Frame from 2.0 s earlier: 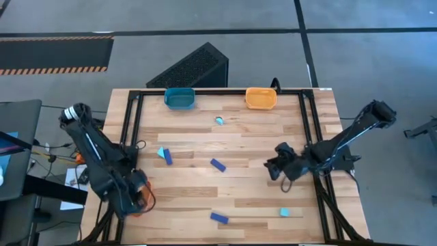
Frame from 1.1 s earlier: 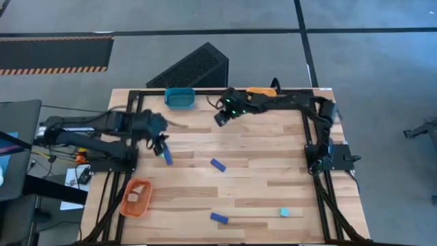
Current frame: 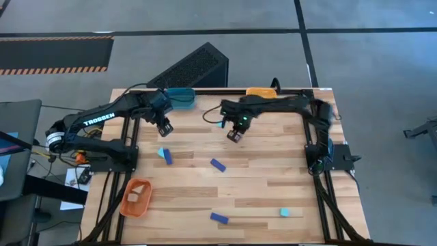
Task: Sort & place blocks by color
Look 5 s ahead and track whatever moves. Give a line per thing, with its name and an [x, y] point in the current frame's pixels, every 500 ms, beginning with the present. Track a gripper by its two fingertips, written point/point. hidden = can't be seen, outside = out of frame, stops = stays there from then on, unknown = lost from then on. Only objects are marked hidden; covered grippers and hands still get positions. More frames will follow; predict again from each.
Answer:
robot's left gripper: [164, 118]/[167, 123] [174, 108]/[177, 113] [186, 108]/[191, 114] [217, 118]/[221, 122] [230, 130]/[236, 134] [232, 128]/[235, 131] [231, 128]/[234, 131] [201, 125]/[204, 128] [168, 141]/[172, 144] [151, 168]/[154, 171] [147, 176]/[150, 179]
robot's right gripper: [241, 131]/[241, 130] [240, 137]/[246, 132] [239, 139]/[242, 136] [233, 131]/[234, 128] [231, 133]/[232, 130] [232, 132]/[233, 129] [231, 130]/[233, 126] [236, 135]/[242, 128] [240, 147]/[247, 142] [242, 150]/[249, 146] [241, 146]/[248, 142]

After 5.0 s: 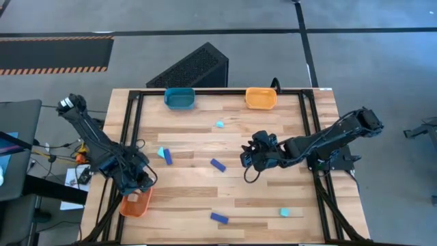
red-orange plastic bin: [137, 197] [133, 206] stops
robot's left gripper: [147, 176]/[150, 179] [142, 182]/[146, 185] [144, 185]/[147, 188] [134, 206]/[135, 211] [130, 206]/[133, 213] [134, 201]/[138, 208] [161, 166]/[165, 170] [172, 143]/[176, 147] [184, 115]/[187, 119] [188, 99]/[190, 104] [190, 85]/[193, 89]
robot's right gripper: [241, 146]/[248, 142] [241, 147]/[247, 143] [240, 148]/[246, 143] [240, 149]/[246, 144] [238, 154]/[244, 149] [237, 164]/[241, 159] [232, 154]/[235, 149] [215, 145]/[219, 140] [217, 129]/[221, 124] [220, 129]/[224, 125] [219, 128]/[221, 120]

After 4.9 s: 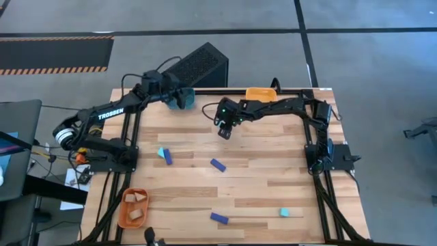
small turquoise cube: [220, 124] [220, 124] [223, 122] [243, 104] hidden hidden hidden hidden hidden [261, 102] [261, 102]
robot's left gripper: [190, 85]/[193, 89] [190, 87]/[194, 92] [191, 88]/[194, 92] [190, 86]/[193, 89] [191, 80]/[193, 82] [192, 87]/[194, 89] [188, 93]/[190, 95] [189, 96]/[192, 98] [194, 108]/[197, 110] [171, 126]/[174, 127] [158, 141]/[166, 142]
robot's right gripper: [219, 128]/[222, 121] [219, 129]/[221, 122] [223, 127]/[224, 126] [244, 107]/[245, 107] [258, 90]/[259, 90] [255, 101]/[256, 100] [259, 99]/[263, 97] [254, 99]/[258, 96] [236, 117]/[239, 112] [219, 130]/[222, 124] [206, 141]/[211, 137]

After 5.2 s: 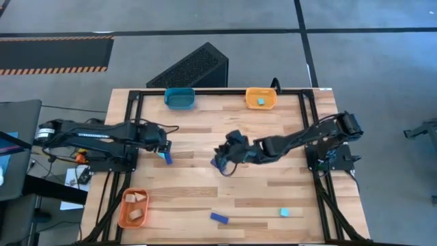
turquoise triangular block: [160, 152] [159, 155] [159, 156] hidden [183, 143] [203, 131] [213, 124] hidden hidden hidden hidden
robot's left gripper: [155, 145]/[164, 147] [160, 150]/[169, 153] [155, 153]/[164, 156] [161, 153]/[164, 155] [186, 140]/[188, 143] [207, 125]/[208, 130] [216, 120]/[217, 126] [229, 111]/[231, 116] [231, 112]/[233, 118] [229, 108]/[232, 115] [206, 111]/[214, 120]
robot's right gripper: [214, 149]/[219, 146] [218, 156]/[223, 154] [217, 156]/[222, 154] [216, 159]/[220, 156] [228, 154]/[232, 151] [223, 141]/[225, 141] [224, 121]/[224, 120] [224, 116]/[228, 112] [226, 114]/[228, 113] [228, 110]/[229, 109] [251, 97]/[255, 97]

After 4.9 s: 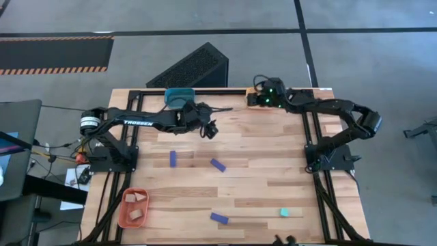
small turquoise cube: [284, 212] [284, 212] [284, 212] [284, 212] [284, 212] hidden hidden hidden hidden hidden [255, 103]
robot's left gripper: [208, 110]/[216, 119] [205, 102]/[215, 110] [213, 116]/[221, 123] [217, 138]/[223, 149] [202, 167]/[207, 179] [197, 173]/[203, 185] [195, 168]/[202, 179] [196, 144]/[204, 154] [195, 116]/[203, 123] [186, 119]/[194, 127] [195, 124]/[201, 133]
robot's right gripper: [245, 98]/[249, 98] [254, 99]/[262, 98] [256, 113]/[264, 108] [266, 164]/[276, 161] [283, 200]/[295, 197] [277, 215]/[288, 212] [275, 210]/[280, 208] [253, 143]/[257, 141] [256, 102]/[259, 101] [254, 100]/[262, 98] [247, 100]/[254, 97]

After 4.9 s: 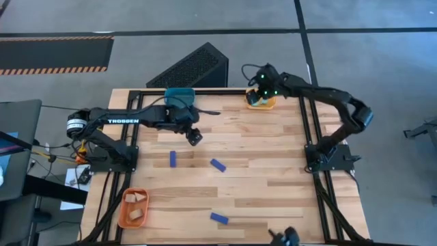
dark blue rectangular block: [218, 165] [218, 165] [218, 165] [218, 165] [218, 165] [217, 160] [217, 142] [214, 141] [203, 127] [191, 108] [183, 97]
robot's left gripper: [190, 124]/[197, 132] [198, 128]/[203, 139] [196, 120]/[201, 132] [189, 142]/[191, 152] [190, 146]/[191, 156] [194, 138]/[196, 148] [205, 128]/[209, 141] [212, 135]/[211, 147] [211, 136]/[210, 142] [200, 110]/[201, 113] [174, 95]/[178, 97]
robot's right gripper: [249, 96]/[257, 93] [237, 124]/[243, 120] [227, 154]/[230, 147] [225, 177]/[227, 170] [219, 173]/[223, 163] [223, 169]/[224, 166] [220, 146]/[221, 143] [218, 147]/[219, 143] [217, 147]/[218, 142] [217, 133]/[221, 125] [219, 122]/[226, 117]

